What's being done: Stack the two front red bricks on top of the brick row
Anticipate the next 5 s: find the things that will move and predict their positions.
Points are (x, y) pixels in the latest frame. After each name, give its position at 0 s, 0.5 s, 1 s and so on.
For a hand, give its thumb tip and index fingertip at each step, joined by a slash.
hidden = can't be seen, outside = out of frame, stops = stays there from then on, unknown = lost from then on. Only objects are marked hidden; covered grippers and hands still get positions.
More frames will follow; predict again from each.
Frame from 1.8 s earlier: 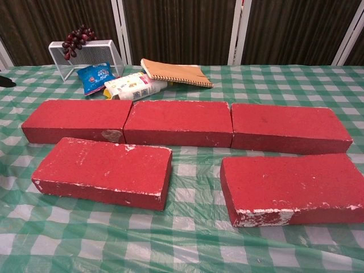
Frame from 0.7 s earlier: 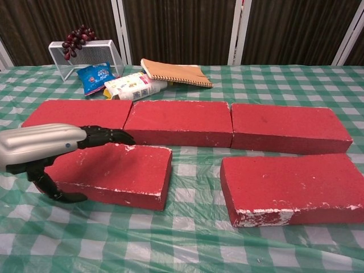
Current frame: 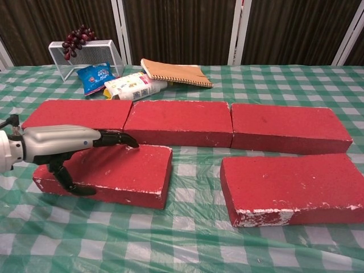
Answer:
red brick: (105, 172) (102, 170) (102, 142) (112, 109) (129, 96) (135, 100) (132, 104) (131, 105) stops
left robot hand: (96, 192)/(139, 146) (94, 190)/(136, 142) (97, 162)/(136, 111) (110, 125)/(143, 79) (130, 109)/(157, 69) (136, 113)/(162, 73) (134, 116)/(160, 77) (132, 117)/(158, 79) (131, 117)/(157, 80) (129, 119)/(157, 82) (130, 116)/(158, 76)

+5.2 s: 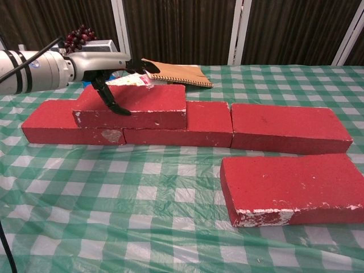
red brick with white chipped patch: (297, 189) (297, 189) (297, 189) (296, 189) (296, 178) (296, 131) (271, 68) (262, 92) (256, 102) (253, 105) (253, 108)
left robot hand: (131, 114)/(160, 72) (45, 125)/(75, 68) (0, 159)/(27, 101) (0, 161)/(25, 102) (0, 162)/(25, 103) (0, 160)/(23, 101) (0, 160)/(22, 101) (0, 162)/(23, 104) (0, 163)/(24, 105) stops
right robot hand: outside (363, 179)/(338, 111) (321, 215)/(280, 142) (296, 220)/(262, 154) (291, 207)/(260, 144) (292, 159)/(265, 97) (258, 85)/(242, 40) (251, 107)/(235, 67) (245, 117)/(230, 77) (241, 120)/(226, 79) (241, 123)/(225, 81)

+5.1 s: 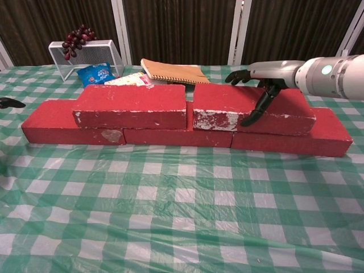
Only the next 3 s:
red brick with white chipped patch: (253, 109) (251, 109) (251, 109) (251, 110) (251, 110) (251, 110) (244, 110)
right robot hand: (241, 124)/(225, 81) (239, 125)/(224, 82) (240, 125)/(224, 83) (245, 122)/(228, 79) (266, 112)/(249, 66) (315, 127)/(298, 87) (312, 139)/(298, 101)

